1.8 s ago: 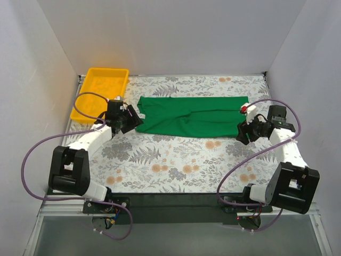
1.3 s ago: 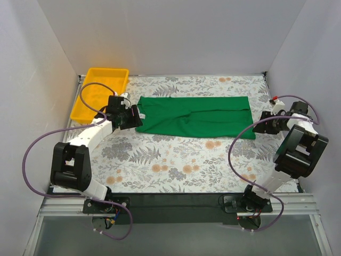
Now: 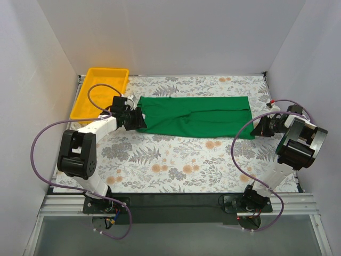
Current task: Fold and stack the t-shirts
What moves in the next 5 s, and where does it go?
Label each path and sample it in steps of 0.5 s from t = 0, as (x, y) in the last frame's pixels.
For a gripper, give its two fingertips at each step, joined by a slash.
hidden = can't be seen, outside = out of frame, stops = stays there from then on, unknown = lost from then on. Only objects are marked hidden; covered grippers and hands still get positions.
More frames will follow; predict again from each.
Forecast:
robot's left gripper: (139, 128)/(146, 126) (137, 126)/(144, 125) (140, 127)/(142, 127) (137, 123)/(138, 123) (136, 126)/(139, 125) (134, 126)/(139, 124) (136, 126)/(141, 124) (138, 127)/(143, 125) (139, 128)/(143, 126) (140, 129)/(141, 129) (140, 129)/(141, 128)

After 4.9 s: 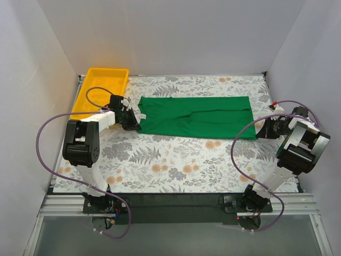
green t-shirt: (197, 117) (197, 117) (197, 117) (197, 117) (197, 117) (197, 118) (197, 125) (195, 141) stops
robot's left gripper: (140, 129)/(141, 128) (131, 120)/(139, 117) (124, 127)/(136, 122) (122, 135)/(134, 129) (123, 138)/(134, 131) (125, 140)/(135, 133) (127, 143)/(137, 136) (131, 146)/(139, 137) (132, 147)/(140, 139) (133, 149)/(141, 141) (134, 149)/(142, 141)
robot's right gripper: (257, 136)/(257, 136) (260, 134)/(264, 134) (235, 125)/(240, 121) (204, 140)/(205, 131) (209, 137)/(210, 130) (210, 139)/(211, 135) (210, 141)/(210, 141) (197, 165)/(196, 159) (193, 116)/(197, 110) (186, 109)/(190, 106) (185, 111)/(189, 109)

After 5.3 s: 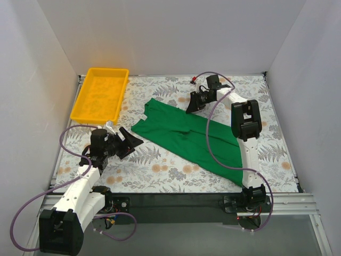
green t-shirt: (195, 141) (205, 135) (213, 129) (213, 129) (213, 129) (209, 129) (197, 127) (194, 126) (194, 126) (194, 126) (192, 128)
robot's left gripper: (134, 149)/(143, 141) (135, 149)/(143, 141) (142, 146)/(149, 138) (162, 122)/(168, 115) (169, 112)/(170, 110) (165, 112)/(166, 112) (144, 112)/(148, 108) (150, 112)/(160, 111) (177, 165)/(186, 164) (190, 165)/(200, 162) (196, 162)/(198, 161)
robot's right gripper: (186, 113)/(187, 112) (192, 107)/(192, 107) (223, 103)/(228, 104) (226, 115)/(233, 111) (234, 123)/(242, 119) (235, 123)/(242, 119) (232, 126)/(238, 122) (228, 135)/(235, 129) (235, 136)/(243, 131) (234, 140)/(242, 135) (234, 141)/(242, 136)

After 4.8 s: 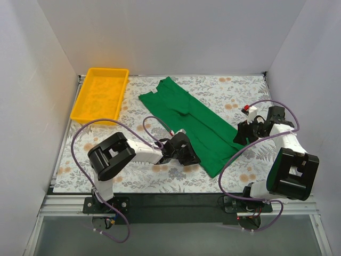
green t-shirt: (194, 126) (188, 129) (184, 132) (184, 132) (184, 132) (184, 132) (184, 132) (184, 132) (184, 132) (183, 132) (182, 133)
robot's left gripper: (197, 162)/(200, 160) (179, 165)/(180, 165) (170, 158)/(180, 163) (175, 174)/(179, 188) (180, 173)/(183, 186) (183, 171)/(187, 181) (185, 171)/(189, 187) (189, 174)/(194, 187) (190, 176)/(191, 179) (187, 178)/(188, 180) (186, 179)/(187, 180)
robot's right gripper: (234, 141)/(242, 136) (234, 141)/(242, 136) (225, 156)/(226, 141) (227, 163)/(222, 146) (225, 165)/(221, 149) (225, 165)/(221, 151) (226, 168)/(222, 155) (227, 167)/(224, 154) (227, 169)/(224, 157) (224, 167)/(222, 161) (226, 174)/(222, 165)

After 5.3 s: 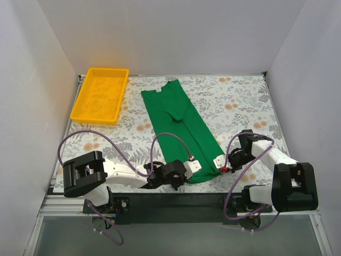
green t-shirt: (182, 133) (179, 130) (178, 124) (177, 120) (177, 119) stops
robot's left gripper: (186, 180)/(186, 181) (185, 173)/(185, 175) (171, 150)/(172, 151) (166, 134)/(166, 135) (164, 130)/(165, 131) (163, 126)/(164, 127) (161, 124)/(162, 124) (160, 123)/(161, 123) (146, 105)/(156, 106) (168, 119)/(169, 119) (169, 128)/(170, 127)
robot's right gripper: (223, 170)/(222, 169) (217, 156)/(217, 156) (193, 123)/(193, 123) (193, 117)/(193, 117) (191, 115)/(191, 115) (191, 111)/(191, 111) (190, 109)/(190, 109) (189, 106)/(189, 106) (189, 99)/(192, 94) (190, 118)/(190, 118) (195, 130)/(195, 130)

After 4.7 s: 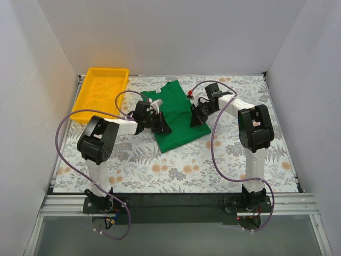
green t-shirt: (175, 116) (176, 117) (177, 117) (177, 117) (177, 117) (177, 117) (177, 117) (177, 117) (176, 117) (177, 119) (185, 136)
robot's left gripper: (171, 130)/(172, 130) (165, 124)/(166, 124) (159, 120)/(161, 120) (141, 116)/(154, 117) (148, 130)/(160, 132) (160, 142)/(170, 155) (161, 148)/(170, 163) (163, 143)/(172, 157) (165, 142)/(171, 150) (168, 146)/(170, 149) (179, 171)/(179, 174)
robot's right gripper: (191, 126)/(191, 126) (197, 130)/(197, 130) (194, 127)/(194, 127) (177, 113)/(177, 113) (176, 110)/(176, 110) (205, 124)/(206, 112) (212, 144)/(208, 131) (210, 139)/(208, 126) (208, 139)/(205, 127) (204, 132)/(203, 131) (216, 154)/(216, 154)

